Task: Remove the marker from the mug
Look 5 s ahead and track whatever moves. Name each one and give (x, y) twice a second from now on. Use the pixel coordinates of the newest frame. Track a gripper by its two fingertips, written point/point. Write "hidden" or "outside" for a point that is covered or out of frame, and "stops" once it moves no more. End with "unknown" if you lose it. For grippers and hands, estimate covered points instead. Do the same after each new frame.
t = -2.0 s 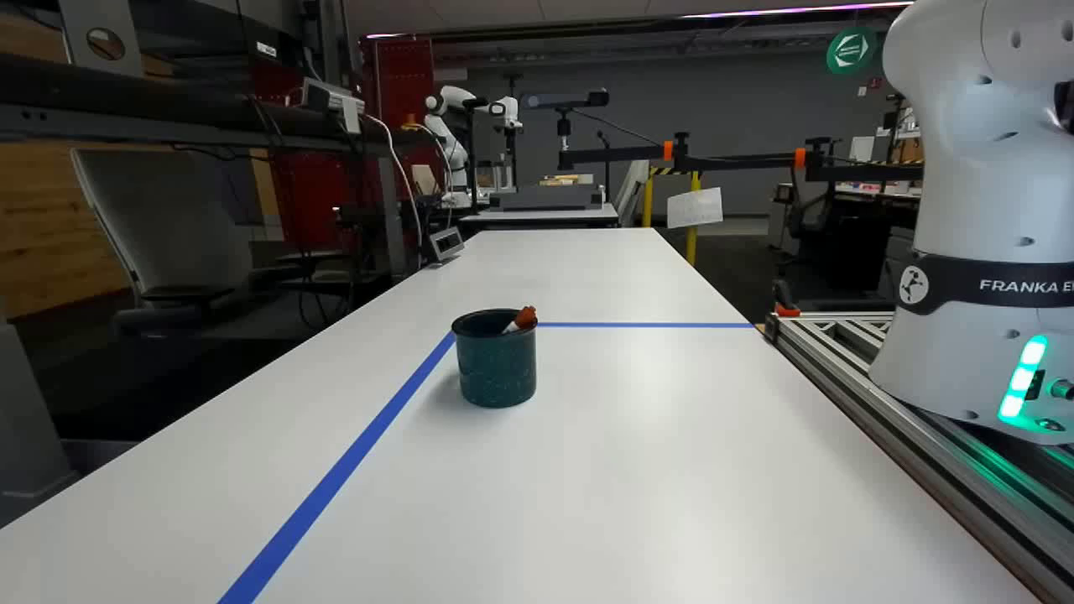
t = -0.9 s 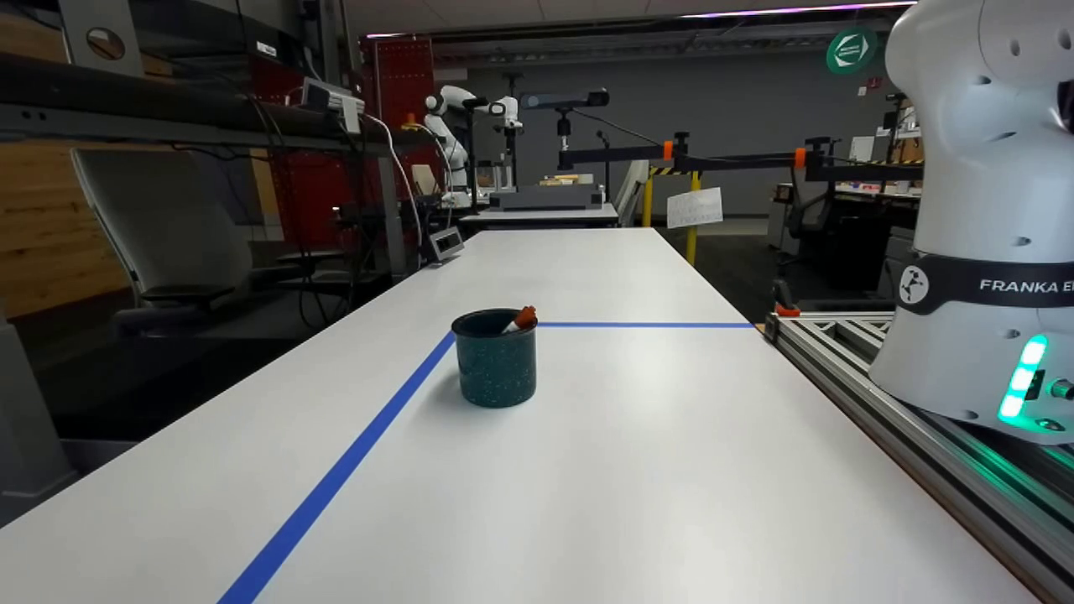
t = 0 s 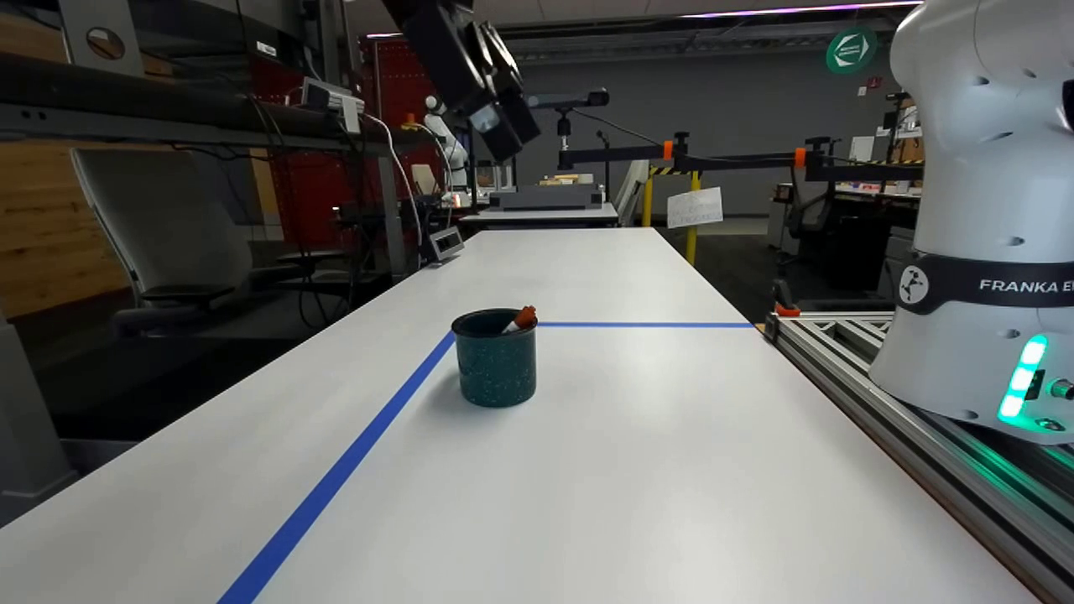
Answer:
white marker with red-brown cap: (500, 347) (500, 347) (500, 347) (500, 347) (500, 347) (500, 347) (500, 347) (500, 347) (500, 347) (500, 347) (503, 324)
gripper: (530, 140)/(513, 157) (490, 172)/(459, 193) (487, 185)/(455, 212) (488, 206)/(461, 232) (473, 228)/(452, 247) (474, 250)/(454, 270) (485, 268)/(469, 289) (498, 293)/(490, 307) (507, 307)/(502, 319) (514, 318)/(509, 329) (518, 328)/(517, 334)

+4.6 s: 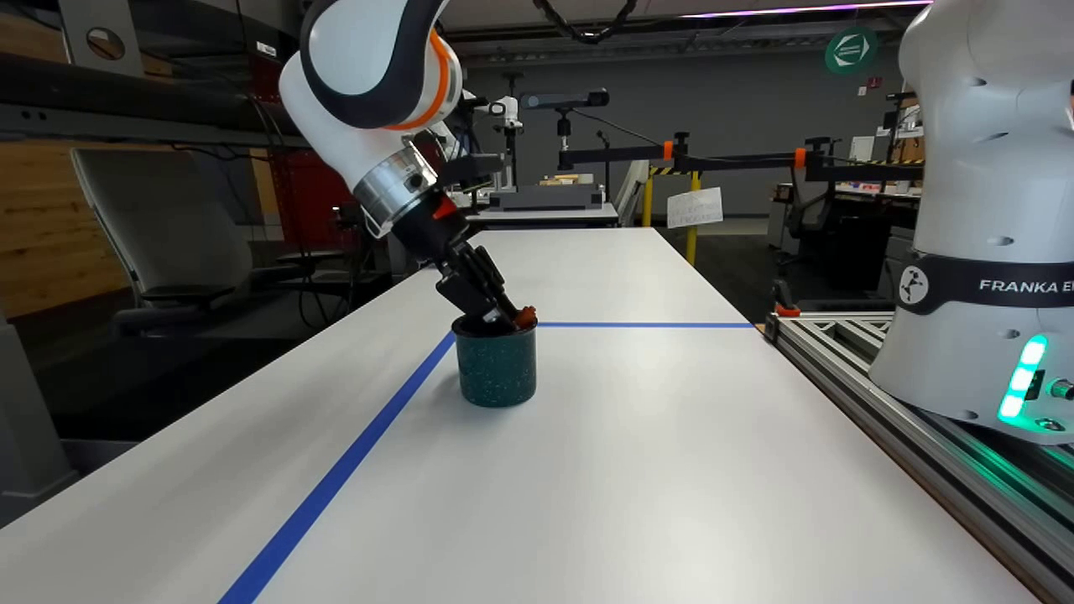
white marker with red-brown cap: (500, 347) (504, 318) (508, 289) (514, 264) (547, 296) (566, 332) (579, 368) (589, 373) stops
gripper: (515, 320)/(511, 330) (518, 328)/(517, 334) (519, 291)/(517, 295) (531, 247)/(532, 251) (563, 280)/(568, 284) (581, 320)/(587, 324) (593, 356)/(600, 361) (602, 363)/(609, 368) (600, 356)/(613, 365) (590, 314)/(627, 338) (586, 274)/(608, 302)

